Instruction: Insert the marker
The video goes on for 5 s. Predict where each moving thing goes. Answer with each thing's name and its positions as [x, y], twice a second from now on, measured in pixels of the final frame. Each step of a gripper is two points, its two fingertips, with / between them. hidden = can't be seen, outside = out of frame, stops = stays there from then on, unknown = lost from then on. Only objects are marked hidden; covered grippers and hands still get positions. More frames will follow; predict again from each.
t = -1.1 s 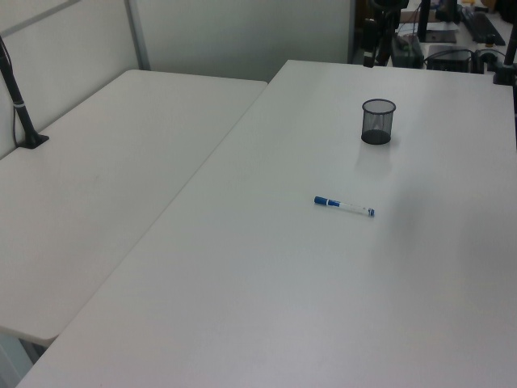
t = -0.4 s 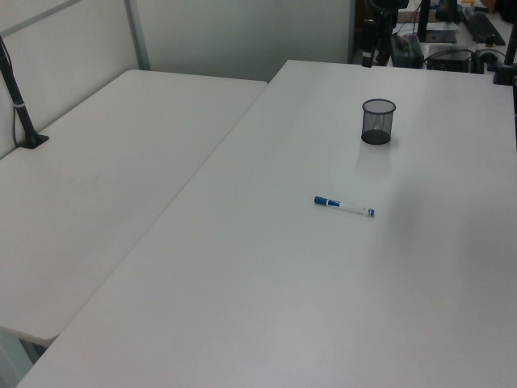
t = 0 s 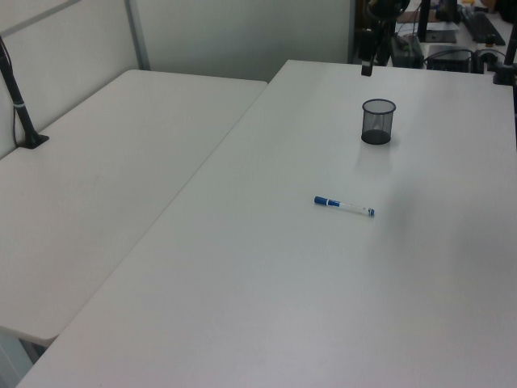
blue and white marker: [344, 206] [344, 206] [344, 206] [344, 206] [344, 206] [344, 170] [347, 117] [360, 87] [366, 87] [365, 98] [375, 114]
gripper: [380, 60]/[366, 75] [365, 93]/[358, 111] [343, 138]/[339, 158] [327, 180]/[318, 197] [327, 196]/[320, 206] [321, 188]/[318, 192] [329, 105]/[325, 108] [346, 68]/[343, 71] [354, 76]/[350, 79] [355, 86]/[351, 88] [367, 67]/[352, 79]

